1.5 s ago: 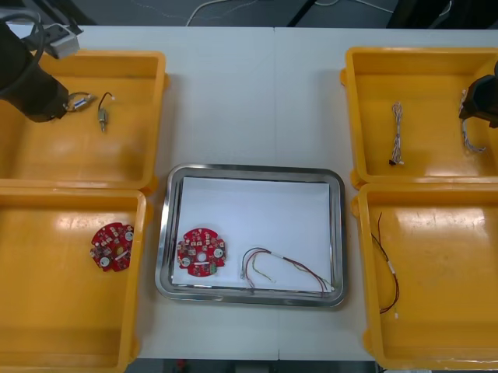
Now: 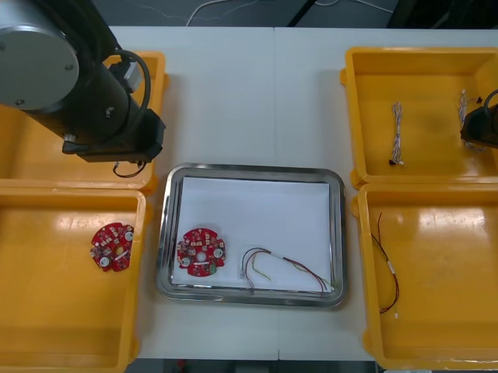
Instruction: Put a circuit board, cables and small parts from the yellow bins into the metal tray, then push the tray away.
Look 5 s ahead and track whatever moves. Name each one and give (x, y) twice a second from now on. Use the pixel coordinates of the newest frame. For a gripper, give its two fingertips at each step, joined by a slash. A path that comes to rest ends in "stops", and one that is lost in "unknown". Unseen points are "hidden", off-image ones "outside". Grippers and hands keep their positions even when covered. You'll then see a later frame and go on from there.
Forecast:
grey twisted cable bundle: (467, 123) (466, 125) (465, 127) (459, 130) (451, 134) stops
small metal solenoid with black wire: (134, 159) hidden hidden hidden hidden hidden hidden (191, 197) stops
left gripper: (131, 155)/(140, 154) (155, 169)/(164, 169) (180, 184)/(189, 184) (186, 190)/(195, 190) (189, 193)/(198, 193) (187, 193)/(199, 193) (185, 193)/(201, 193) (178, 185)/(198, 185) (163, 163)/(187, 163) (139, 140)/(165, 139) (83, 113)/(108, 112)
right gripper: (462, 136)/(475, 131) (460, 137)/(475, 133) (458, 139)/(475, 135) (451, 139)/(470, 136) (443, 139)/(464, 136) (440, 138)/(462, 139) (437, 137)/(460, 142) (436, 137)/(457, 143) (439, 138)/(455, 143) (441, 139)/(452, 142) (443, 135)/(450, 137)

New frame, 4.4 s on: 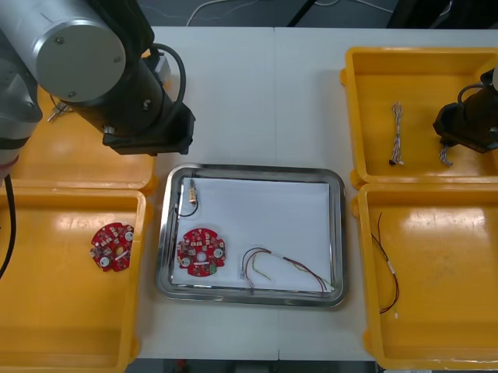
grey twisted cable bundle: (449, 134) (447, 134) (458, 121) (469, 108) (411, 122) (358, 142) (306, 180) (290, 205) (292, 219) (297, 216) (298, 214)
left gripper: (152, 146)/(178, 146) (88, 113)/(114, 113) (62, 109)/(88, 108) (37, 105)/(62, 104) (23, 95)/(48, 94) (30, 99)/(54, 98) (54, 113)/(76, 110) (82, 124)/(102, 121) (93, 117)/(113, 117) (94, 117)/(111, 117) (99, 117)/(107, 117)
right gripper: (441, 139)/(454, 142) (440, 138)/(447, 141) (452, 124)/(458, 124) (465, 111)/(469, 106) (412, 127)/(416, 122) (363, 148)/(366, 142) (310, 185)/(312, 179) (294, 211)/(295, 205) (296, 224)/(296, 218) (301, 224)/(302, 215) (304, 226)/(306, 207)

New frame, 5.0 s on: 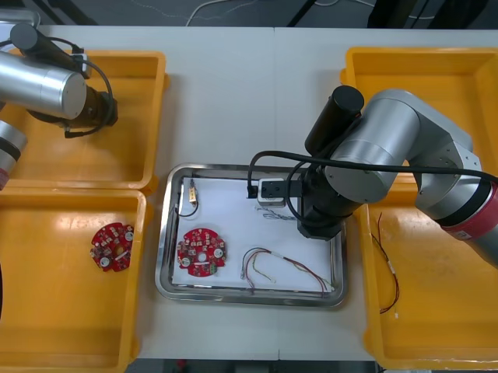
small metal solenoid with black wire: hidden (99, 121) (110, 126) (122, 130) (133, 134) (162, 164) (192, 188) hidden hidden hidden hidden
left gripper: (99, 117)/(107, 117) (94, 123)/(103, 124) (105, 127)/(115, 128) (116, 132)/(126, 133) (128, 137)/(137, 138) (156, 165)/(166, 167) (186, 188)/(194, 191) (194, 194)/(202, 197) (197, 196)/(206, 200) (200, 198)/(209, 202) (197, 195)/(214, 202)
right gripper: (304, 226)/(306, 207) (314, 217)/(317, 196) (345, 203)/(352, 183) (377, 189)/(387, 169) (409, 175)/(422, 156) (456, 185)/(472, 167) (480, 198)/(495, 180) (485, 204)/(496, 186) (486, 207)/(496, 189) (488, 210)/(496, 192) (488, 211)/(496, 193)

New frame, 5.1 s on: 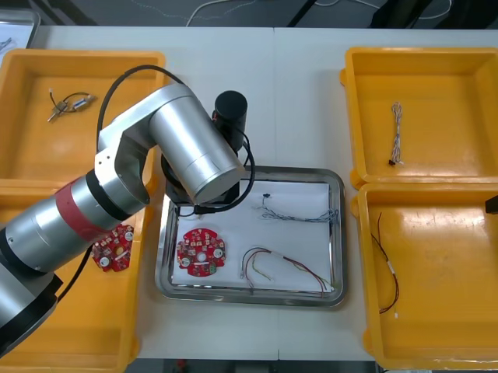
metal tray: (251, 234) (251, 234) (251, 234) (251, 234) (251, 234) (251, 234) (251, 234) (251, 234) (251, 234) (252, 230) (250, 207)
red round circuit board: (202, 252) (202, 252) (202, 252) (202, 252) (202, 252) (202, 252) (202, 252) (202, 252) (202, 252) (202, 246) (200, 225)
red, black and yellow cable: (283, 267) (283, 267) (283, 267) (283, 267) (283, 267) (283, 267) hidden hidden (283, 267) (283, 264) (281, 239)
grey twisted cable bundle: (298, 214) (298, 214) (298, 214) (298, 214) (298, 214) hidden (298, 214) (298, 214) (298, 214) (299, 212) (294, 188)
small metal solenoid with black wire: (191, 197) (191, 197) (191, 197) (191, 197) (191, 197) (191, 197) (191, 197) (191, 197) (191, 197) (194, 191) (190, 173)
small metal solenoid with black wire: hidden (208, 200) (208, 200) (208, 200) (208, 200) (208, 200) (208, 200) (208, 200) (208, 200) (210, 193) (206, 175)
left gripper: (196, 194)/(215, 201) (184, 164)/(209, 168) (104, 130)/(130, 132) (45, 140)/(69, 143) (8, 173)/(26, 176) (0, 178)/(18, 181) (9, 174)/(32, 176) (13, 175)/(38, 177) stops
right gripper: (488, 211)/(496, 193) (485, 210)/(496, 192) (437, 214)/(452, 196) (373, 232)/(386, 213) (309, 254)/(319, 235) (260, 281)/(266, 263) (246, 299)/(250, 281) (244, 304)/(246, 288) (243, 306)/(245, 291) (242, 299)/(243, 291) (242, 272)/(243, 267)

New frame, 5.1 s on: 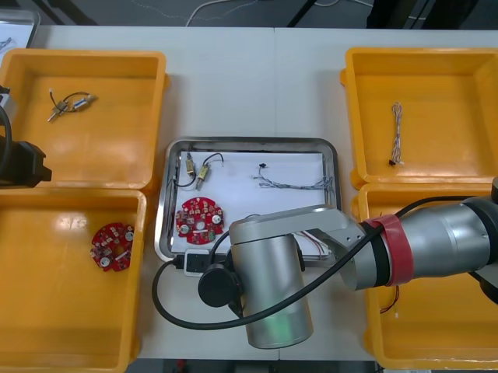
metal tray: (249, 201) (253, 177) (256, 153) (256, 133) (254, 113) (255, 94) (258, 81) stops
red round circuit board: (199, 220) (205, 196) (209, 171) (209, 151) (209, 130) (211, 110) (214, 97) stops
red, black and yellow cable: (281, 233) (284, 210) (285, 185) (284, 163) (283, 141) (284, 120) (286, 108) stops
grey twisted cable bundle: (293, 183) (297, 162) (298, 140) (296, 120) (293, 99) (293, 80) (296, 70) (296, 68) (296, 68) hidden (296, 68)
small metal solenoid with black wire: (189, 169) (196, 146) (200, 124) (200, 106) (198, 88) (201, 72) (204, 59) stops
small metal solenoid with black wire: (205, 170) (212, 148) (216, 125) (215, 107) (214, 89) (215, 71) (219, 59) (220, 57) (220, 58) hidden (220, 58)
right gripper: (242, 266)/(243, 260) (245, 238)/(246, 233) (248, 212)/(249, 206) (248, 189)/(249, 184) (247, 168)/(248, 162) (249, 146)/(250, 141) (252, 132)/(253, 126) (251, 132)/(252, 123) (252, 138)/(254, 123) (256, 147)/(261, 128) (294, 148)/(302, 128)

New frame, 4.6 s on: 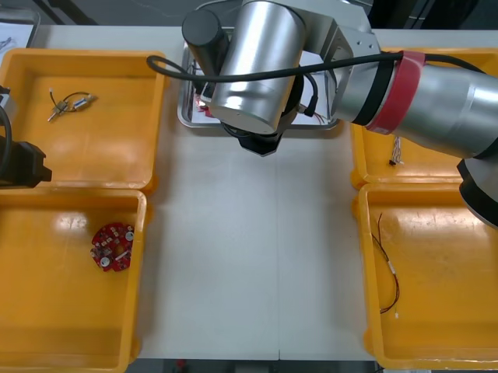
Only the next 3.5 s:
right gripper: (257, 148)/(262, 129) (303, 148)/(312, 128) (371, 150)/(382, 130) (426, 168)/(440, 148) (472, 192)/(489, 173) (473, 204)/(490, 186) (466, 207)/(483, 189) (466, 207)/(483, 189)

